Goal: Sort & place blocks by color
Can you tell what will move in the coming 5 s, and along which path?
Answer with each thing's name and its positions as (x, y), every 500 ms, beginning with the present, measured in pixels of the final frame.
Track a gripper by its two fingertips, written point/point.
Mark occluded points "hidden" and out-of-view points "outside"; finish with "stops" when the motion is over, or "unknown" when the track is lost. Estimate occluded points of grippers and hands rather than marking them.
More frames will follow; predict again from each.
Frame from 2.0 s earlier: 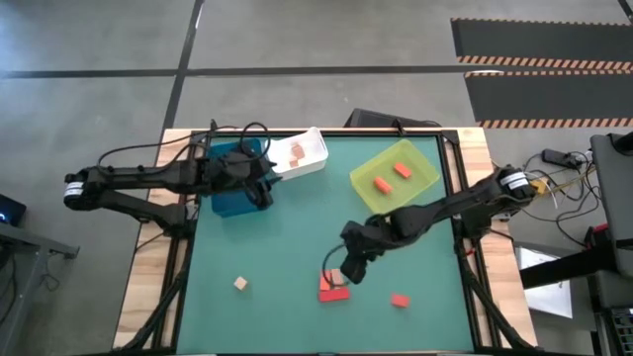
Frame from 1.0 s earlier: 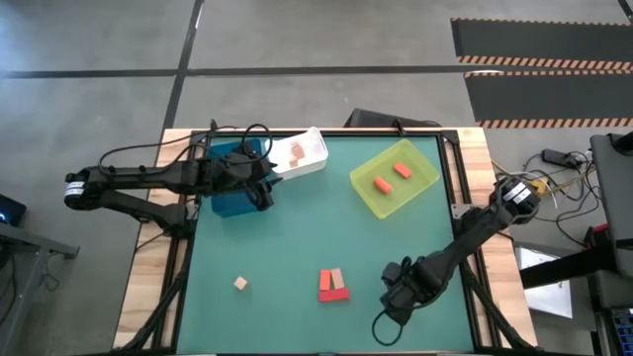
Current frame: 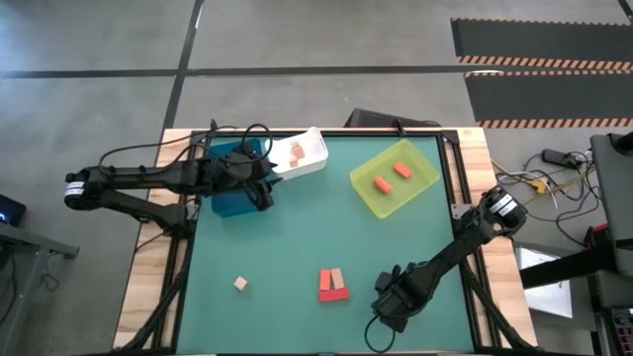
short orange block: hidden hidden (353, 242) hidden hidden hidden hidden hidden (387, 173) hidden hidden
robot's left gripper: (278, 165)/(282, 176) (278, 165)/(282, 176) (278, 165)/(282, 176) (278, 165)/(282, 177) (278, 166)/(282, 177) (278, 166)/(282, 177) (277, 167)/(282, 177) (272, 178)/(277, 187) (268, 208)/(273, 216) (237, 265)/(244, 273) (238, 279)/(245, 287)
robot's right gripper: (402, 308)/(406, 301) (388, 294)/(391, 287) (360, 249)/(363, 242) (369, 190)/(373, 184) (392, 170)/(397, 166) (390, 175)/(395, 171) (386, 173)/(394, 166) (376, 164)/(383, 158) (349, 168)/(353, 160) (336, 180)/(339, 171) (336, 182)/(338, 174)

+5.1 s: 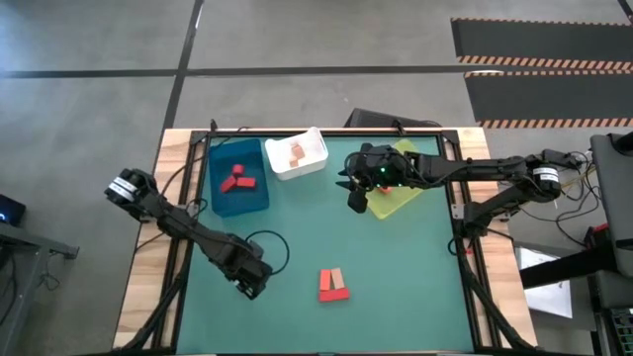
robot's left gripper: (238, 279)/(245, 287) (238, 278)/(245, 285) (240, 280)/(248, 288) (242, 282)/(247, 288) (246, 263)/(250, 269) (280, 219)/(283, 225) (295, 168)/(298, 176) (301, 142)/(303, 148) (300, 148)/(302, 154) (299, 147)/(302, 156) (310, 153)/(313, 163)
robot's right gripper: (336, 183)/(338, 175) (336, 183)/(339, 175) (337, 183)/(339, 175) (337, 184)/(339, 176) (339, 187)/(341, 179) (339, 203)/(340, 195) (341, 214)/(341, 207) (344, 218)/(344, 211) stops

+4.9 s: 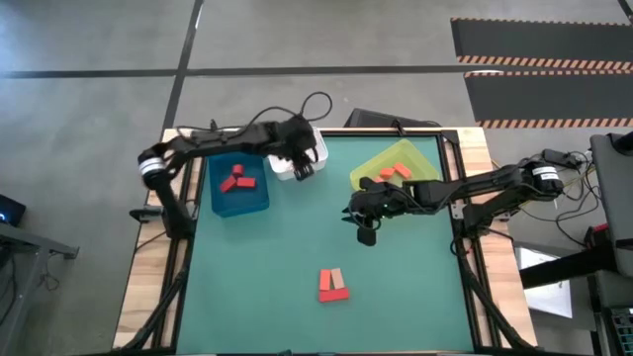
long wooden block: (337, 278) (337, 278) (337, 278) hidden hidden hidden hidden hidden hidden hidden (310, 141)
robot's left gripper: (305, 148)/(309, 157) (317, 184)/(320, 196) (312, 207)/(312, 219) (310, 213)/(310, 225) (308, 212)/(307, 224) (306, 211)/(305, 223) (306, 210)/(305, 223) (305, 210)/(305, 223) (300, 198)/(301, 211) (281, 187)/(285, 199) (273, 180)/(276, 189)
robot's right gripper: (342, 219)/(342, 213) (337, 227)/(337, 222) (329, 250)/(328, 245) (329, 273)/(329, 269) (338, 274)/(341, 270) (333, 281)/(344, 271) (332, 280)/(340, 271) (334, 273)/(339, 264) (340, 243)/(341, 240) (315, 174)/(315, 171) (307, 146)/(308, 144)

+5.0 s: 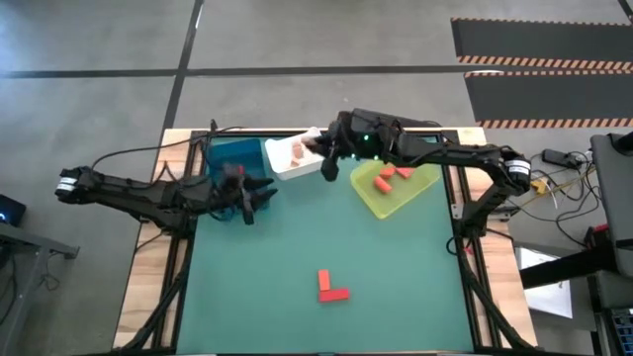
long wooden block: (310, 141) (322, 129) hidden hidden (307, 158) stops
robot's left gripper: (273, 180)/(276, 189) (264, 162)/(266, 162) (259, 144)/(264, 146) (258, 142)/(264, 145) (265, 151)/(270, 156) (289, 208)/(292, 209) (311, 259)/(317, 260) (310, 270)/(315, 270) (325, 272)/(329, 272) (319, 278)/(331, 278) (317, 276)/(330, 278)
robot's right gripper: (307, 146)/(308, 144) (323, 131)/(324, 129) (303, 129)/(305, 128) (299, 145)/(304, 141) (309, 148)/(316, 141) (337, 207)/(341, 197) (367, 252)/(370, 241) (379, 256)/(383, 246) (384, 251)/(387, 241) stops

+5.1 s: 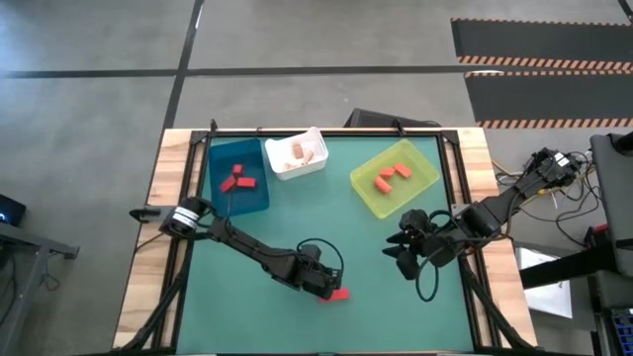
long orange block: hidden hidden hidden hidden hidden (302, 273) (301, 271) (301, 271) (300, 271) (300, 270) (305, 259)
robot's left gripper: (315, 276)/(327, 277) (293, 265)/(300, 267) (288, 260)/(294, 263) (295, 238)/(297, 239) (307, 260)/(307, 260) (299, 283)/(302, 285) (297, 272)/(307, 279) (295, 268)/(305, 275) (296, 268)/(306, 276) (297, 269)/(302, 273) (304, 259)/(308, 265)
robot's right gripper: (383, 251)/(387, 242) (383, 251)/(387, 242) (383, 251)/(387, 242) (380, 247)/(384, 237) (378, 240)/(382, 230) (378, 241)/(382, 232) (378, 243)/(382, 234) (379, 243)/(382, 233) (379, 243)/(382, 233) (379, 243)/(382, 233) (371, 243)/(374, 233)

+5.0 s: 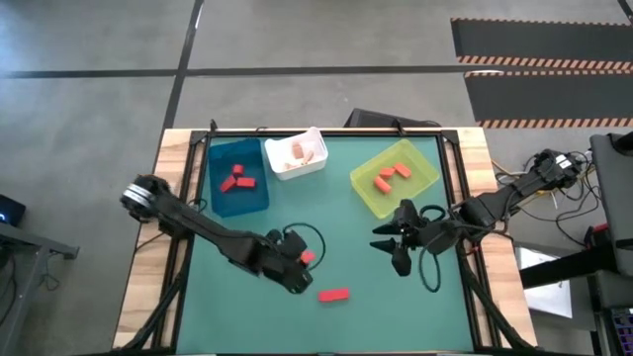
long orange block: (305, 259) (308, 238) (311, 221) (311, 222) (310, 222) hidden hidden hidden (404, 185) (405, 187) hidden
robot's left gripper: (304, 259)/(308, 265) (313, 228)/(315, 237) (310, 215)/(311, 225) (309, 217)/(309, 228) (305, 216)/(304, 233) (279, 213)/(280, 230) (287, 225)/(291, 238) (296, 230)/(300, 242) (306, 238)/(311, 250) (319, 253)/(324, 267) (335, 269)/(337, 285)
robot's right gripper: (371, 243)/(374, 233) (345, 230)/(346, 216) (319, 226)/(320, 211) (307, 223)/(307, 210) (308, 221)/(308, 210) (336, 181)/(341, 174) (390, 166)/(397, 162) (396, 182)/(404, 177) (385, 176)/(398, 169) (378, 187)/(388, 178) (377, 204)/(386, 194)

